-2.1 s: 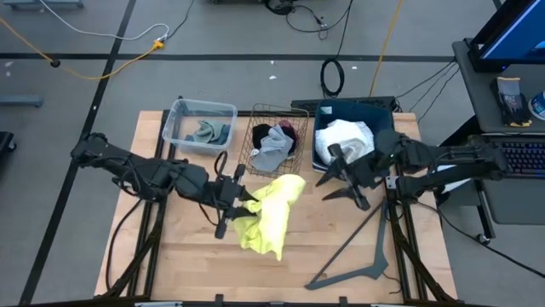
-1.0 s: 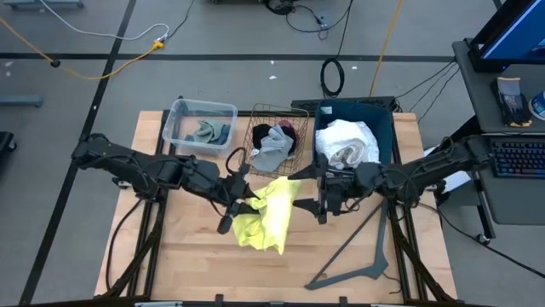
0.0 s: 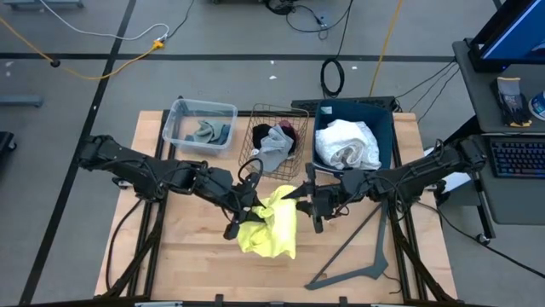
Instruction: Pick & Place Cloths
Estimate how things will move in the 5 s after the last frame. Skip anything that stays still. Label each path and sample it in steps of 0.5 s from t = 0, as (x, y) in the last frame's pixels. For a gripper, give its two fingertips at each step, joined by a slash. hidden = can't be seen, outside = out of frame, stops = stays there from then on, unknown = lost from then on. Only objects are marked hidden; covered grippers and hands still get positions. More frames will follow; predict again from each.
yellow cloth: (270, 223) (273, 210) (298, 159) (324, 115) (339, 94) (341, 96) (344, 100) (350, 108) (347, 122) (348, 131) (348, 136)
robot's left gripper: (271, 215)/(270, 219) (267, 199)/(265, 213) (241, 170)/(242, 185) (224, 154)/(228, 167) (223, 156)/(227, 169) (220, 162)/(223, 175) (220, 168)/(223, 181) (220, 170)/(222, 184) stops
robot's right gripper: (282, 205)/(281, 198) (282, 192)/(282, 190) (297, 159)/(298, 157) (340, 103)/(342, 102) (352, 85)/(353, 84) (349, 87)/(351, 86) (354, 89)/(356, 88) (360, 99)/(362, 98) (363, 116)/(364, 115) (360, 145)/(361, 144) (356, 154)/(358, 153)

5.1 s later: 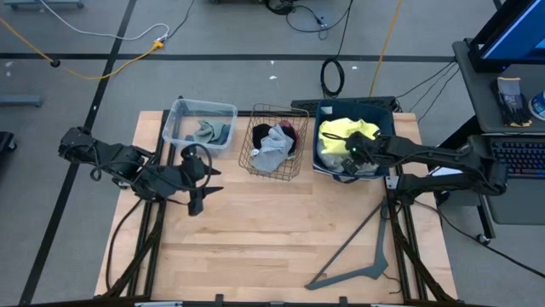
robot's left gripper: (223, 173)/(225, 187) (219, 184)/(220, 198) (215, 193)/(214, 207) (215, 196)/(214, 209) (216, 196)/(215, 209) (214, 200)/(212, 214) (215, 210)/(212, 223) (214, 211)/(211, 225) (214, 213)/(210, 226) (215, 209)/(213, 223) (215, 203)/(212, 216)
robot's right gripper: (354, 154)/(357, 151) (349, 161)/(357, 153) (345, 148)/(353, 142) (340, 143)/(344, 140) (342, 144)/(342, 144) (342, 141)/(342, 140) (344, 140)/(344, 140) (352, 138)/(355, 135) (350, 136)/(356, 130) (346, 156)/(349, 149) (348, 160)/(352, 152)

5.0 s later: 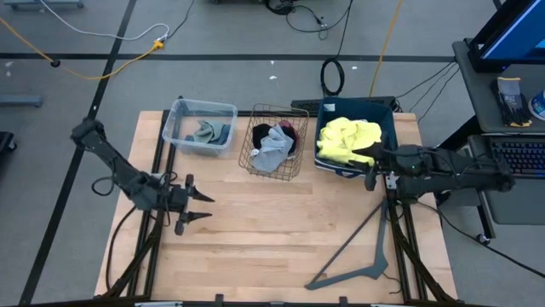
robot's left gripper: (215, 203)/(212, 216) (206, 189)/(203, 202) (207, 190)/(204, 203) (210, 194)/(207, 207) (210, 194)/(207, 207) (212, 186)/(210, 199) (213, 185)/(210, 198) stops
robot's right gripper: (348, 160)/(352, 152) (346, 162)/(349, 153) (359, 176)/(359, 167) (344, 191)/(343, 182) (342, 194)/(341, 185) (340, 194)/(340, 185) (340, 194)/(340, 185) (341, 199)/(340, 190) stops

